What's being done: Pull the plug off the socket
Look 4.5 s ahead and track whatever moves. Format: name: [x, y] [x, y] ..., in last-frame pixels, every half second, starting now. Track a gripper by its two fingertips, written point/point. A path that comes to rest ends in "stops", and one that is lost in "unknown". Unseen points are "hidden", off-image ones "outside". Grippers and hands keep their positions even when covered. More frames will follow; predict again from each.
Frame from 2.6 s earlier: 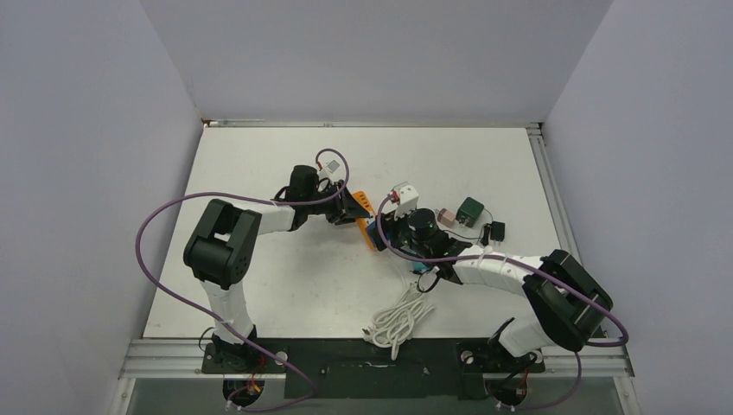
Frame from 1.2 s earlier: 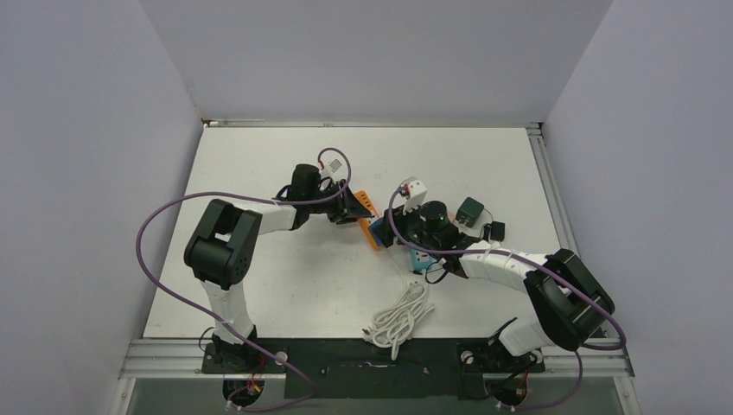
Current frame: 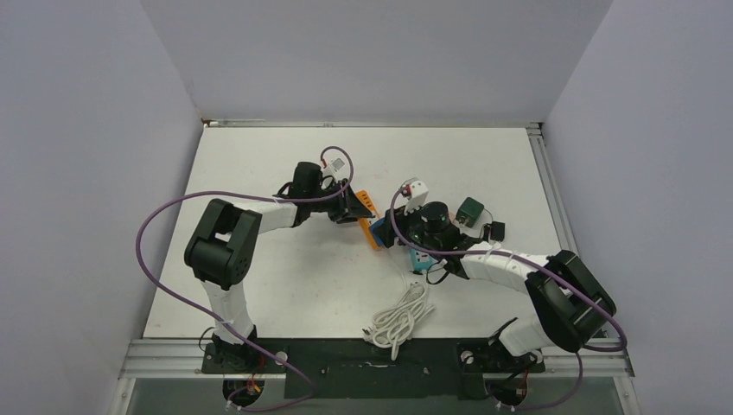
blue cube plug: [380, 230] [381, 231] [379, 233] hidden [386, 225] [422, 223] [465, 234] [466, 243] stops
robot's left gripper: [366, 217]/[371, 214] [366, 218]/[371, 215] [363, 221]/[368, 218] [363, 221]/[368, 218] [362, 221]/[367, 218] [358, 223]/[367, 219] [352, 228]/[369, 221] [329, 207]/[351, 199] [284, 169]/[313, 166] [250, 189]/[286, 186]
robot's right gripper: [376, 228]/[393, 220] [376, 228]/[393, 220] [370, 235]/[388, 224] [370, 233]/[389, 222] [378, 223]/[396, 214] [437, 203]/[458, 207] [462, 219]/[483, 228] [458, 216]/[488, 228] [457, 199]/[489, 208] [448, 196]/[483, 198]

